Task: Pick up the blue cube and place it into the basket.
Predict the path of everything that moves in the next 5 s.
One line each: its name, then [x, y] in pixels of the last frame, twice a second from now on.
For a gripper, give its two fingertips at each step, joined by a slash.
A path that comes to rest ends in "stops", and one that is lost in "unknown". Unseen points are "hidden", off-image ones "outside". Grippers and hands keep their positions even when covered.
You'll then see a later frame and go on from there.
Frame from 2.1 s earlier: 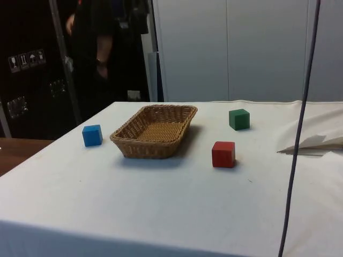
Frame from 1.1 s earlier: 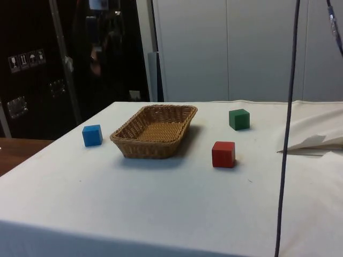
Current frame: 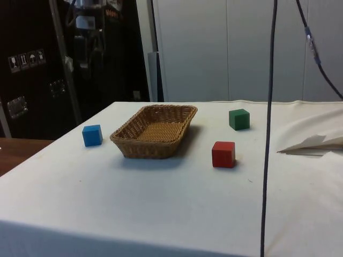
blue cube: [92, 135] [92, 135] [92, 135] [92, 135] [92, 135] [92, 135] [92, 135] [92, 135] [92, 133] [90, 125] [90, 111]
robot gripper: [85, 76]/[95, 71] [82, 82]/[91, 77] [81, 92]/[87, 86] [84, 104]/[88, 97] [87, 116]/[89, 107] [89, 127]/[91, 116] [91, 135]/[93, 123] [93, 141]/[94, 127] [93, 138]/[93, 129] [90, 130]/[91, 122] [90, 115]/[91, 108]

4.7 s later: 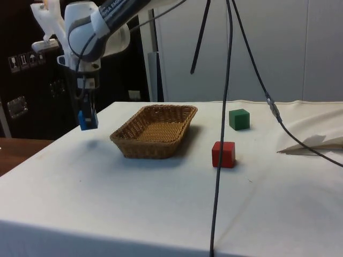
blue cube: [88, 120] [91, 105] [95, 96] [101, 91] [111, 89] [118, 90] [124, 92] [132, 96] [140, 100] [149, 109] [157, 117]
robot gripper: [88, 124]/[89, 117] [91, 108]/[92, 102] [95, 100]/[96, 94] [100, 94]/[102, 88] [110, 91]/[112, 86] [117, 92]/[120, 87] [123, 94]/[126, 89] [131, 99]/[134, 93] [139, 104]/[141, 97] [148, 114]/[151, 107] [155, 122]/[158, 114]

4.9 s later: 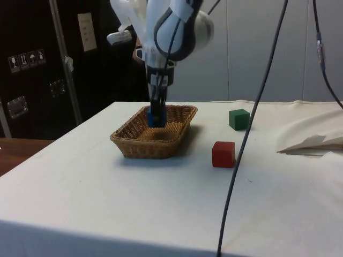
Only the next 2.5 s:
blue cube: [156, 117] [157, 120] [157, 123] stops
robot gripper: [155, 122]/[158, 114] [155, 124]/[159, 115] [155, 126]/[160, 115] [152, 119]/[158, 109] [147, 106]/[154, 97] [143, 99]/[150, 91]

